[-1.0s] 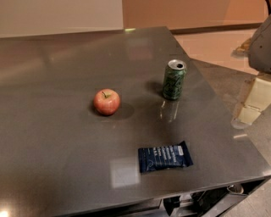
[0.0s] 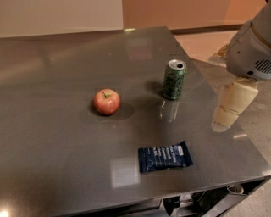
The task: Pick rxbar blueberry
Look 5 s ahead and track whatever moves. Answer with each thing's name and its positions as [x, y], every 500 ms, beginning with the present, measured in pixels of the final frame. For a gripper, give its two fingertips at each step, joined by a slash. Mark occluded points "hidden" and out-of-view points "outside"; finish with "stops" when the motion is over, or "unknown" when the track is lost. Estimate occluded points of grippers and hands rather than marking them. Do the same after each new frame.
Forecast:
dark blue RXBAR snack bar: [165, 158] [165, 158] [165, 158] [165, 158] [165, 158] [165, 158] [165, 158] [165, 161] [165, 157] [168, 144] [170, 132]
robot gripper: [218, 129]/[210, 60] [203, 144]/[188, 76] [192, 163]/[171, 93] [186, 175]/[163, 105] [182, 186]/[159, 115] [176, 189]/[156, 127] [166, 177]/[156, 145] [164, 173]/[156, 148] [163, 166]/[156, 145] [165, 153]/[159, 133] [167, 140]/[161, 122]

